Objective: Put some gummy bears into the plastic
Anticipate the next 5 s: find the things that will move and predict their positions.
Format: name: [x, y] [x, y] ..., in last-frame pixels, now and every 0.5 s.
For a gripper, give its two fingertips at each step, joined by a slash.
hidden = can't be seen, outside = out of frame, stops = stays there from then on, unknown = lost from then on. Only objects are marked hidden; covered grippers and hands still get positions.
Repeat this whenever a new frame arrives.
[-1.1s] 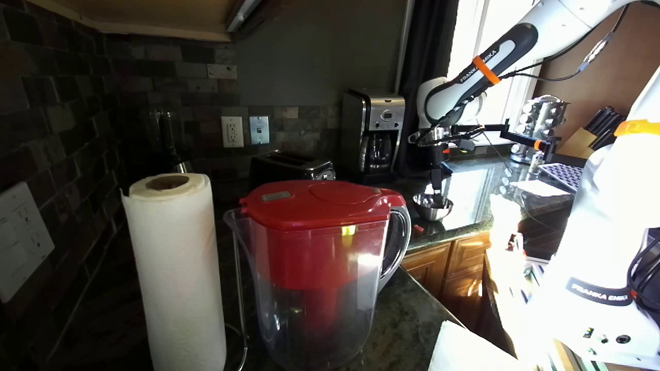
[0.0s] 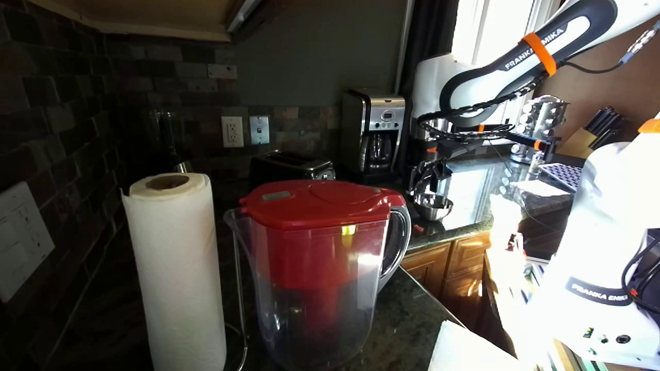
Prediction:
small red gummy bears: [418, 228] [418, 228] [418, 228] [418, 228] [418, 228] [417, 227] [415, 226] [414, 224] [410, 211] [412, 198] [422, 192]
gripper: [432, 191]/[412, 201] [428, 198]/[402, 207] [435, 207]/[409, 217] [433, 214]/[407, 222] [433, 220]/[407, 228] [422, 224]/[408, 228] [415, 226]/[413, 227] [414, 225]/[412, 225] [408, 209]/[406, 209] [411, 191]/[409, 191] [425, 188]/[422, 189]

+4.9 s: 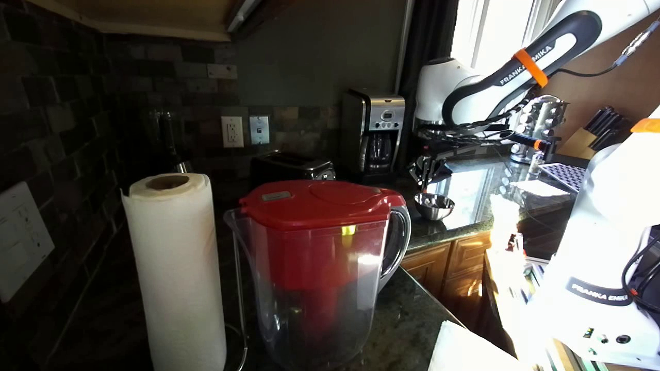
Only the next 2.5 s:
gripper: [423, 188]/[421, 189] [434, 189]/[423, 194] [436, 190]/[423, 197] [445, 174]/[427, 186] [461, 156]/[445, 170] [460, 143]/[446, 156]

